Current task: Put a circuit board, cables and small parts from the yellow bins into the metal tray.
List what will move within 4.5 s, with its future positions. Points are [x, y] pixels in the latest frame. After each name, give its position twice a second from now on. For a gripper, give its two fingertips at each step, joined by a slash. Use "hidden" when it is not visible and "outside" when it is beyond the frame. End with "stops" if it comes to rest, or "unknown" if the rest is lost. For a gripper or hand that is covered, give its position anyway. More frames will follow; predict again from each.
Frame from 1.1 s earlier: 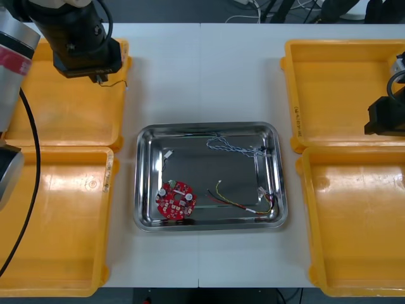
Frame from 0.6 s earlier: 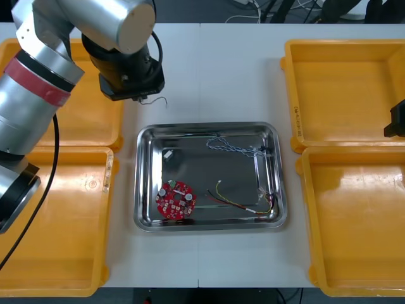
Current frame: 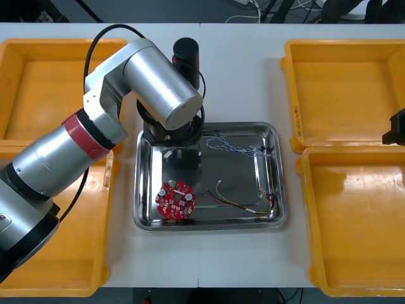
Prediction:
short black cable with white connectors: [188, 146] [191, 162] stops
left gripper: [173, 141]/[179, 141] [177, 154]/[184, 154] [175, 155]/[187, 155] [164, 145]/[176, 145] [119, 121]/[130, 120] [84, 112]/[95, 110] [65, 130]/[71, 126] [46, 147]/[47, 141] [32, 159]/[31, 151] [27, 161]/[27, 155]
right gripper: [384, 142]/[386, 136] [381, 155]/[383, 148] [384, 164]/[386, 157] [392, 172]/[393, 165] [395, 173]/[396, 166] [397, 171]/[397, 164] [393, 173]/[393, 166] [388, 175]/[389, 168] [387, 177]/[388, 170] [390, 179]/[391, 172]

